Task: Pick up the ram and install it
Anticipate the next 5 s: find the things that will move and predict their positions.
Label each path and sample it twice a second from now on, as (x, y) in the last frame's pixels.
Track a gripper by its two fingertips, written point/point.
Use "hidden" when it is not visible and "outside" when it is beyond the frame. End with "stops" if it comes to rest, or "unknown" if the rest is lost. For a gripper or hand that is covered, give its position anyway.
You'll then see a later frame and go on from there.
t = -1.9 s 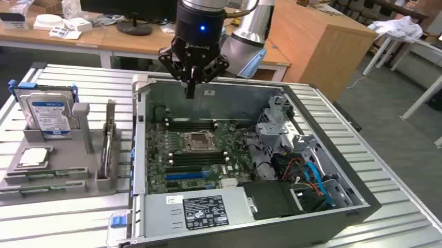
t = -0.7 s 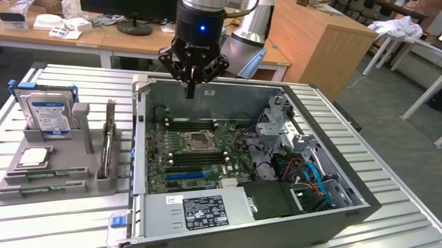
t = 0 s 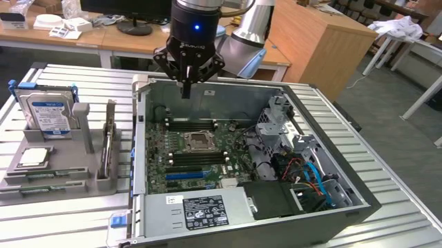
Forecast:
gripper: (186, 96)/(185, 96) (181, 96)/(181, 95) (176, 95)/(175, 95) (170, 95)/(170, 95) (165, 95)/(165, 95) (160, 95)/(160, 95) (155, 95)/(155, 95) (150, 94)/(150, 94) (144, 94)/(144, 94) (138, 94)/(138, 94) (132, 94)/(132, 94)

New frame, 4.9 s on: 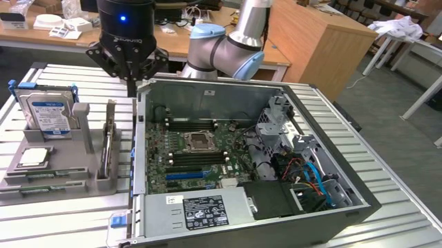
gripper: (134, 94)/(133, 94) (127, 94)/(127, 94) (121, 94)/(120, 94) (114, 94)/(114, 94) (109, 94)/(108, 94) (103, 94)/(102, 94) (96, 93)/(96, 93) (90, 93)/(89, 93) (84, 93)/(83, 93) (77, 93)/(77, 93) (71, 93)/(70, 93)

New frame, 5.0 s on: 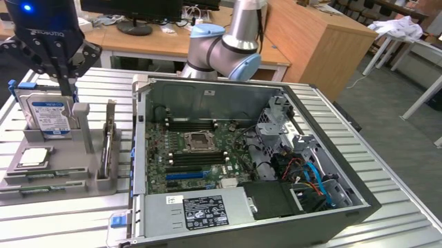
gripper: (71, 93)/(70, 93) (64, 92)/(64, 92) (57, 92)/(57, 92) (50, 92)/(50, 92) (44, 92)/(43, 92) (39, 92)/(38, 91) (37, 91)/(37, 91) (37, 91)/(37, 91) (37, 92)/(36, 92) (36, 94)/(35, 94) (35, 95)/(35, 95)

